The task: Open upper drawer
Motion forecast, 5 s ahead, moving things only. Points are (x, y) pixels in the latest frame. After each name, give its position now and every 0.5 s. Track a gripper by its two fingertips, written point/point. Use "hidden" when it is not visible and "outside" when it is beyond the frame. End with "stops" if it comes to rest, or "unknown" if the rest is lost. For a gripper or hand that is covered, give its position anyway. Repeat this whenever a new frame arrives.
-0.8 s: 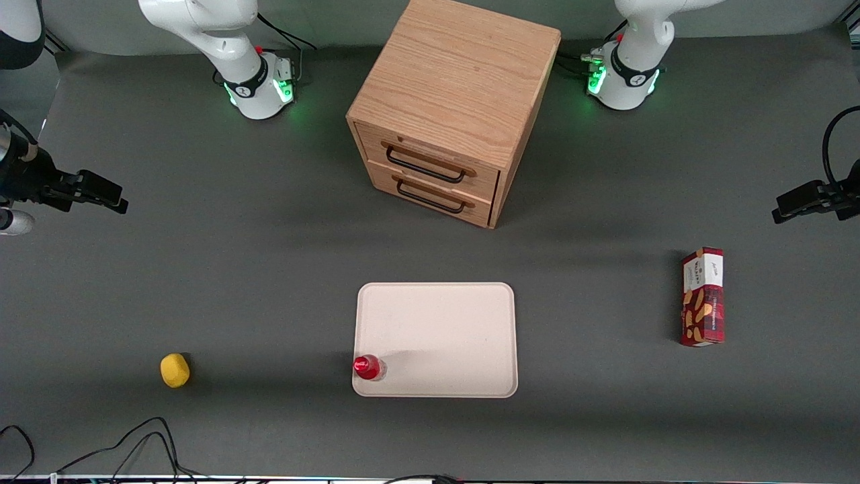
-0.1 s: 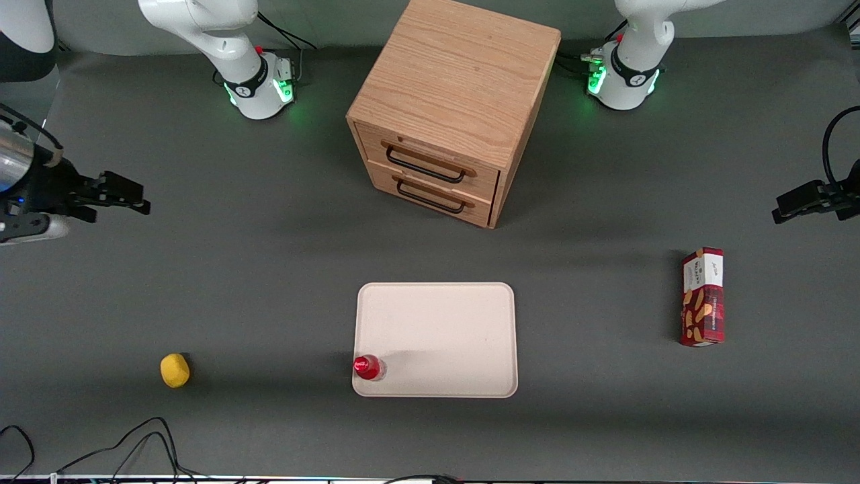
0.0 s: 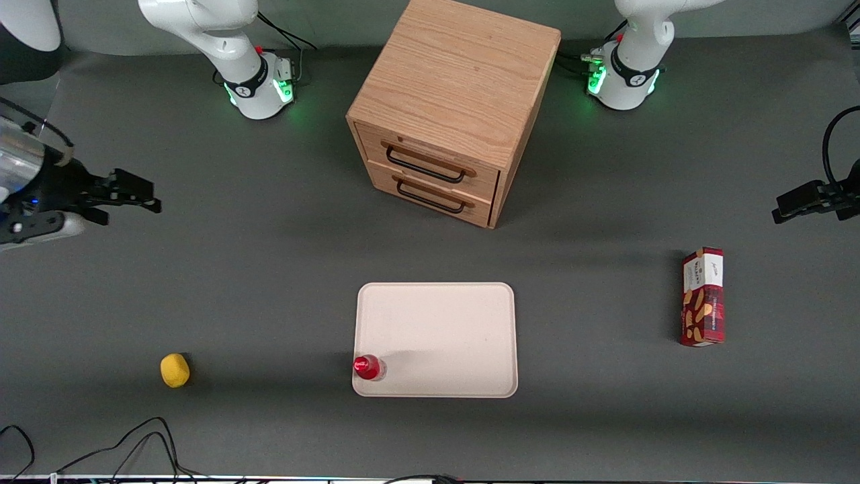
gripper: (109, 220)/(157, 209) (211, 216)/(258, 187) (327, 186)/(363, 148) (389, 177)/(417, 137) (391, 185)/(417, 145) (395, 204)/(415, 162) (399, 209)/(417, 169) (412, 208)/(428, 169) stops

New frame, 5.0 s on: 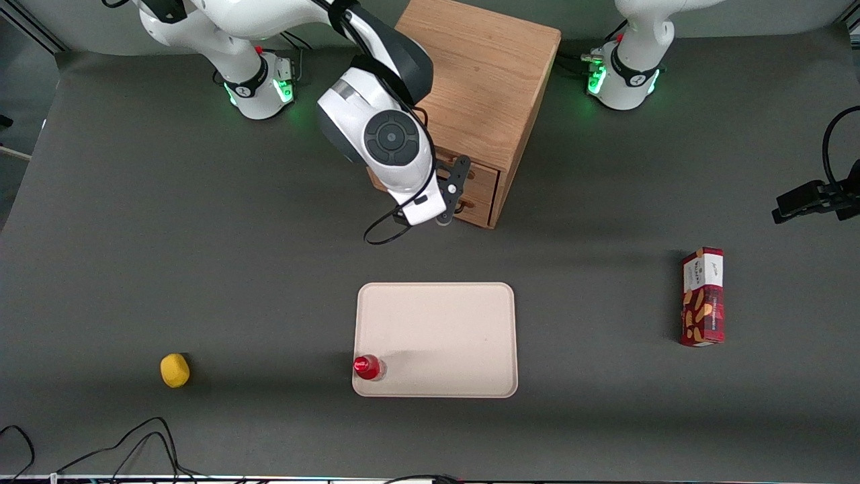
wooden upper drawer with black handle: (449, 112) (442, 127) (437, 138) (431, 153) (425, 167) (418, 180) (414, 190) (409, 202) (406, 209) stops
gripper: (410, 213)/(425, 174) (395, 232)/(411, 193) (393, 244)/(410, 205) (379, 258)/(396, 219) (372, 272)/(391, 233) (360, 288)/(382, 249) (355, 297)/(378, 258) (343, 308)/(368, 269) (338, 315)/(364, 277) (337, 317)/(363, 277) (263, 326)/(303, 283)

